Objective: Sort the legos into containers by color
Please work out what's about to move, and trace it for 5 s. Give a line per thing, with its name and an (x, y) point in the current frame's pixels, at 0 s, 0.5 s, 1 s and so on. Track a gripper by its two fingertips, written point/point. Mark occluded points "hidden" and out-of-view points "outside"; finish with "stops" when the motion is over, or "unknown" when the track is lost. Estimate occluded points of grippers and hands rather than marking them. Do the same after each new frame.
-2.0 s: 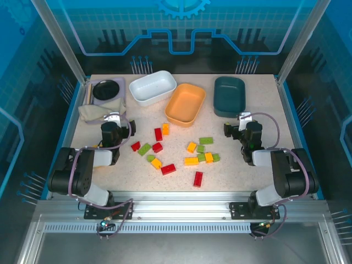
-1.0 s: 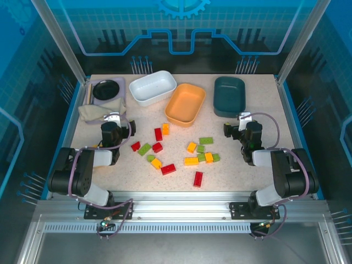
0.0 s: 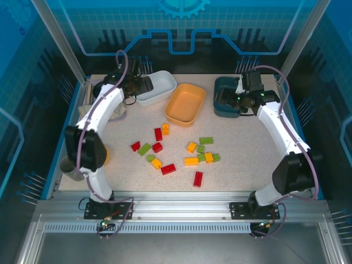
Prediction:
white container: (153, 88) (153, 88) (153, 91) (154, 99) (156, 103) (156, 109) stops
dark teal container: (229, 97) (229, 97) (229, 97) (229, 97) (224, 103) (223, 115) stops
small green brick: (216, 157) (216, 157) (216, 157) (216, 157) (216, 157) (216, 157) (216, 157) (216, 157) (217, 148) (218, 133) (220, 117)
robot's left gripper: (131, 92)/(147, 86) (139, 89)/(150, 84) (148, 101)/(156, 97) (161, 109)/(167, 104) (166, 115)/(172, 110) (168, 121)/(174, 116) (171, 107)/(178, 103) (170, 117)/(181, 112) (170, 143)/(182, 139) (170, 143)/(181, 139) (181, 120)/(194, 116)
robot's right gripper: (219, 99)/(233, 104) (210, 103)/(223, 109) (217, 98)/(230, 104) (224, 99)/(232, 102) (213, 119)/(220, 120) (211, 125)/(219, 125) (213, 142)/(225, 144) (218, 151)/(227, 161) (213, 153)/(218, 162) (218, 154)/(221, 158) (220, 113)/(224, 117)

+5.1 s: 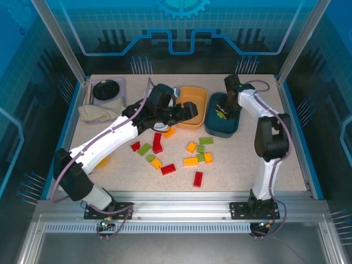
small yellow brick: (156, 163) (156, 163) (156, 163) (157, 164) (156, 153) (155, 121) (155, 114) (157, 114) stops
long red brick: (198, 179) (198, 179) (198, 179) (198, 179) (198, 179) (198, 179) (198, 179) (198, 179) (197, 179) (191, 139) (188, 119)
robot's left gripper: (183, 117)/(196, 112) (168, 128)/(182, 122) (144, 167)/(157, 157) (152, 168)/(160, 161) (154, 157)/(159, 153) (151, 115)/(156, 112) (153, 118)/(162, 113) (160, 123)/(174, 117) (149, 154)/(163, 150) (141, 164)/(153, 158) (135, 166)/(147, 158)
robot's right gripper: (219, 112)/(223, 116) (215, 109)/(224, 116) (186, 139)/(199, 137) (185, 148)/(197, 144) (185, 144)/(198, 140) (187, 146)/(199, 141) (192, 160)/(207, 156) (194, 174)/(209, 174) (194, 177)/(202, 178) (188, 140)/(194, 141) (185, 112)/(191, 113)

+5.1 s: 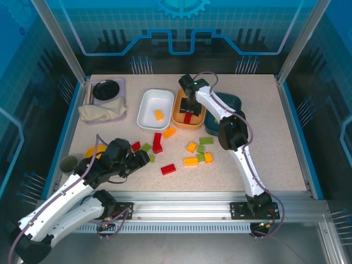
small yellow brick: (191, 147) (191, 147) (191, 147) (191, 147) (191, 148) (176, 135) (152, 115) (153, 122) (153, 123) (153, 123) hidden
robot's left gripper: (135, 167)/(147, 159) (139, 167)/(151, 160) (164, 148)/(176, 144) (181, 153)/(194, 144) (187, 153)/(195, 145) (182, 146)/(188, 140) (149, 116)/(154, 110) (148, 120)/(158, 112) (146, 110)/(157, 100) (145, 117)/(157, 109) (166, 133)/(179, 127)
robot's right gripper: (184, 113)/(192, 115) (185, 110)/(198, 111) (206, 153)/(219, 153) (216, 158)/(230, 158) (219, 162)/(233, 162) (216, 159)/(230, 160) (203, 140)/(215, 146) (201, 135)/(212, 143) (202, 138)/(211, 146) (208, 143)/(211, 147) (218, 129)/(222, 132)

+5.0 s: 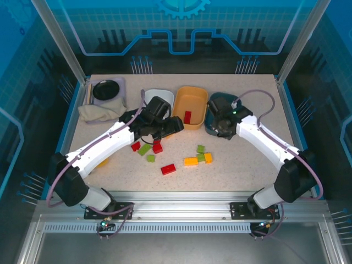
small red brick: (136, 146) (136, 146) hidden (136, 146) (136, 146) (136, 146) (135, 149) (135, 150) (135, 150) (143, 142) (173, 117)
robot's left gripper: (167, 133)/(180, 127) (168, 136)/(182, 131) (140, 150)/(154, 141) (126, 158)/(139, 145) (129, 145)/(142, 139) (132, 141)/(145, 139) (133, 149)/(141, 147) (132, 150)/(139, 148) (131, 151)/(138, 150) (131, 147)/(135, 146) (179, 114)/(183, 113)
robot's right gripper: (219, 127)/(223, 131) (223, 124)/(228, 126) (215, 113)/(226, 117) (177, 143)/(192, 139) (175, 147)/(188, 143) (175, 147)/(188, 143) (175, 146)/(189, 142) (171, 148)/(183, 145) (169, 149)/(180, 146) (176, 139)/(188, 138) (202, 119)/(214, 122)

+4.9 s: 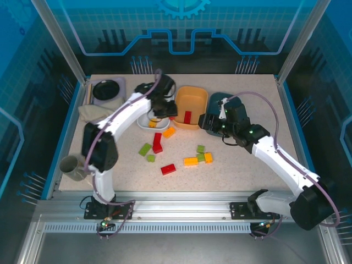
small red brick: (172, 117) (179, 119) (187, 121) (194, 123) stops
long red brick: (168, 169) (168, 169) (168, 169) (168, 169) (168, 169) (168, 169) (170, 168) (171, 166) (172, 164) hidden (184, 116)
robot's left gripper: (169, 116)/(173, 115) (192, 119)/(198, 118) (184, 105)/(197, 102) (142, 157)/(154, 149) (128, 168)/(139, 157) (123, 171)/(134, 160) (123, 172)/(135, 161) (124, 173)/(135, 161) (127, 177)/(136, 165) (138, 155)/(150, 145) (148, 139)/(160, 130)
robot's right gripper: (200, 120)/(212, 123) (209, 120)/(221, 124) (199, 137)/(212, 135) (188, 154)/(200, 145) (167, 170)/(175, 155) (165, 172)/(171, 157) (166, 167)/(171, 157) (168, 168)/(176, 155) (171, 165)/(175, 160) (180, 119)/(185, 117) (178, 113)/(182, 114)

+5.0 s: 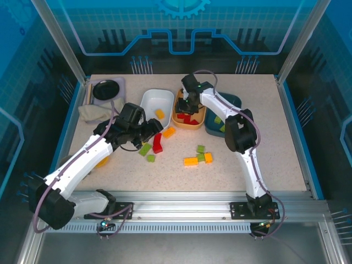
small green brick: (201, 148) (201, 148) (201, 148) (201, 148) (201, 148) (201, 148) hidden (215, 129) hidden hidden (215, 129)
robot's left gripper: (148, 139)/(160, 130) (144, 140)/(157, 131) (157, 143)/(171, 137) (194, 145)/(209, 144) (193, 150)/(206, 150) (198, 148)/(203, 148) (213, 120)/(218, 119) (208, 121)/(220, 119) (157, 135)/(169, 129) (131, 161)/(142, 152) (124, 163)/(135, 153)
robot's right gripper: (178, 113)/(183, 114) (177, 107)/(187, 108) (197, 133)/(209, 132) (219, 153)/(235, 153) (224, 155)/(239, 156) (224, 155)/(239, 156) (227, 138)/(242, 141) (226, 138)/(241, 141) (197, 154)/(212, 148) (176, 158)/(189, 149) (150, 148)/(164, 143)

